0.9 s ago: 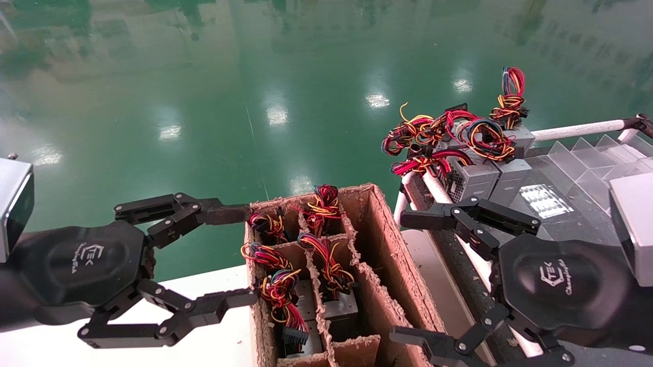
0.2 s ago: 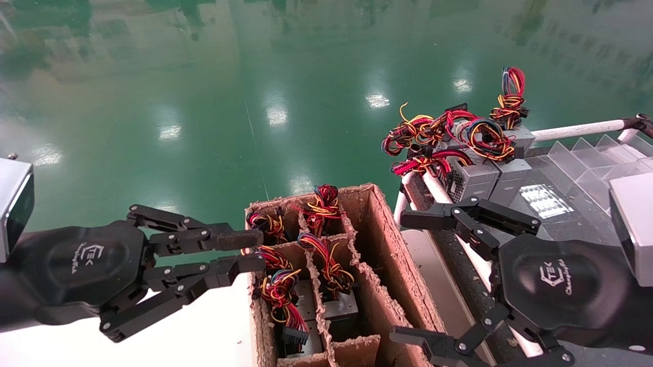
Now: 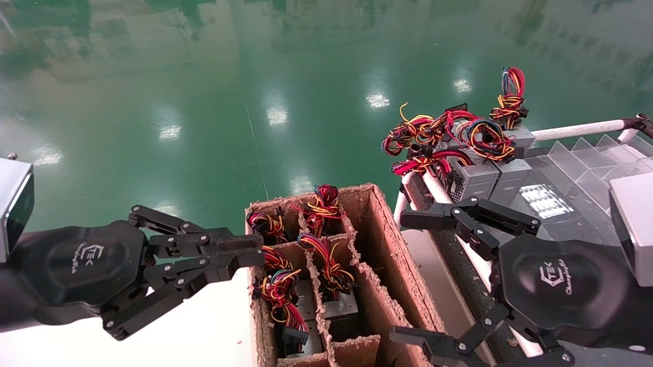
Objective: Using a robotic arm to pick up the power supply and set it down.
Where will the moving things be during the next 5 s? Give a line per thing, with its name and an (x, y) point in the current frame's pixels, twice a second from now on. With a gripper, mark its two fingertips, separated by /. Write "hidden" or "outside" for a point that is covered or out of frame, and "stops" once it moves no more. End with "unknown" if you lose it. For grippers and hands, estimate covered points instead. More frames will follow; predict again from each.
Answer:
gray power supply with cables: (336, 296) (336, 296) (336, 296) (336, 296) (336, 296) (336, 296) (336, 296) (336, 296) (336, 295) (340, 285) (388, 220)
robot's left gripper: (264, 259)/(263, 238) (264, 251)/(264, 245) (264, 254)/(264, 243) (261, 272)/(260, 227) (250, 297)/(250, 210) (243, 308)/(244, 204) stops
robot's right gripper: (394, 332)/(400, 240) (394, 332)/(400, 240) (394, 332)/(400, 240) (394, 320)/(402, 236) (373, 299)/(387, 240) (325, 279)/(342, 235) (308, 267)/(325, 230) (308, 263)/(320, 238) (309, 258)/(314, 248) (316, 244)/(317, 241) (348, 169)/(350, 167)

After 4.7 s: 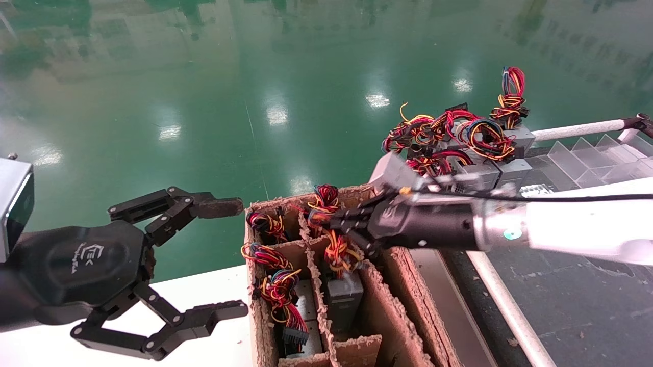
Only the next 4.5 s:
gray power supply with cables: (343, 278) (418, 181) (492, 83) (588, 107) (596, 142) (550, 158) (540, 162) (534, 169) stops
robot's right gripper: (324, 226)/(325, 223) (378, 113)/(380, 110) outside outside (643, 58)/(647, 56) (564, 88)/(567, 86) (544, 95)/(547, 93) (553, 84)/(563, 77) (559, 56)/(586, 38) (519, 86)/(552, 55)

